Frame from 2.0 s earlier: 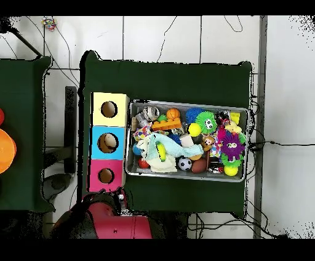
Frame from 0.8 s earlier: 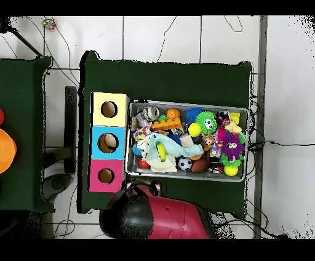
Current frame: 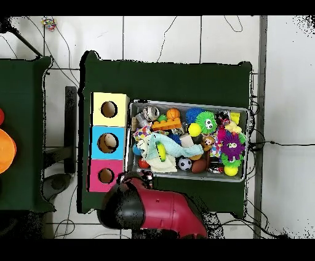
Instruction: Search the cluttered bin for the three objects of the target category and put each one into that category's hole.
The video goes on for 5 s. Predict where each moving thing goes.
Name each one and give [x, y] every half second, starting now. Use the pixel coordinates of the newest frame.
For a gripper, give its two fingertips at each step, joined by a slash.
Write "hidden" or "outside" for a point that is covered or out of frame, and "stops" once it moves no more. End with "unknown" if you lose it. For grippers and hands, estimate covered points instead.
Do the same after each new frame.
gripper: [134, 172]/[145, 171] [141, 173]/[152, 173] [141, 173]/[152, 173] [143, 174]/[154, 174] [149, 170]/[159, 170] [154, 165]/[165, 165] [157, 160]/[167, 161] [158, 157]/[169, 157] [157, 158]/[167, 158] [160, 154]/[170, 154] [165, 150]/[176, 151]

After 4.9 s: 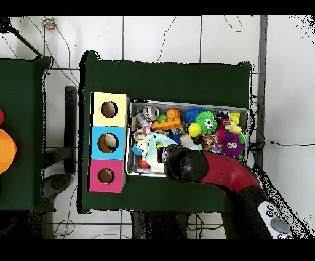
gripper: [165, 152]/[175, 152] [167, 143]/[177, 143] [165, 131]/[176, 131] [158, 118]/[168, 117] [158, 121]/[168, 120] [162, 121]/[171, 120] [164, 130]/[174, 129] [162, 140]/[171, 138] [161, 147]/[170, 145] [160, 148]/[169, 147] [159, 151]/[168, 149]

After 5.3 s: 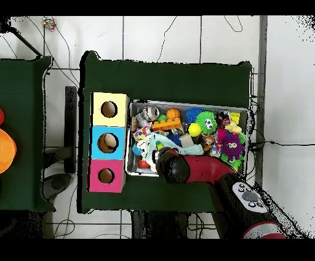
gripper: [159, 152]/[168, 150] [159, 151]/[168, 149] [161, 151]/[170, 150] [160, 149]/[170, 148] [161, 144]/[171, 142] [162, 141]/[172, 139] [162, 140]/[172, 139] [162, 140]/[172, 139] [161, 143]/[171, 142] [159, 145]/[169, 143] [156, 145]/[166, 143]

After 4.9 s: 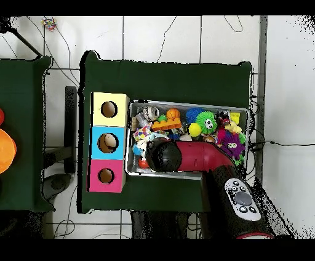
gripper: [157, 145]/[167, 143] [153, 141]/[163, 140] [153, 138]/[163, 137] [154, 136]/[164, 135] [155, 135]/[165, 134] [161, 135]/[171, 135] [164, 136]/[174, 136] [164, 140]/[174, 140] [166, 140]/[175, 140] [167, 139]/[177, 139] [173, 138]/[173, 138]

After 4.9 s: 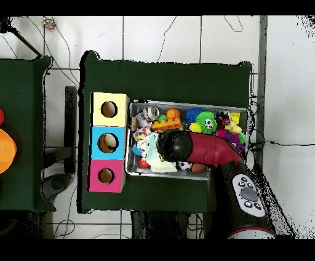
gripper: [172, 138]/[172, 138] [174, 140]/[174, 140] [175, 140]/[175, 140] [174, 141]/[174, 141] [167, 142]/[170, 142] [161, 143]/[171, 142] [161, 144]/[171, 143] [161, 149]/[170, 149] [158, 151]/[167, 151] stops

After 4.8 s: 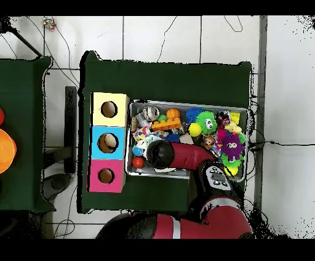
gripper: [158, 150]/[167, 150] [159, 148]/[168, 148] [156, 141]/[166, 141] [158, 141]/[167, 141] [164, 141]/[174, 142] [163, 143]/[172, 143] [161, 143]/[171, 143] [167, 143]/[169, 143] [169, 144]/[169, 144] stops

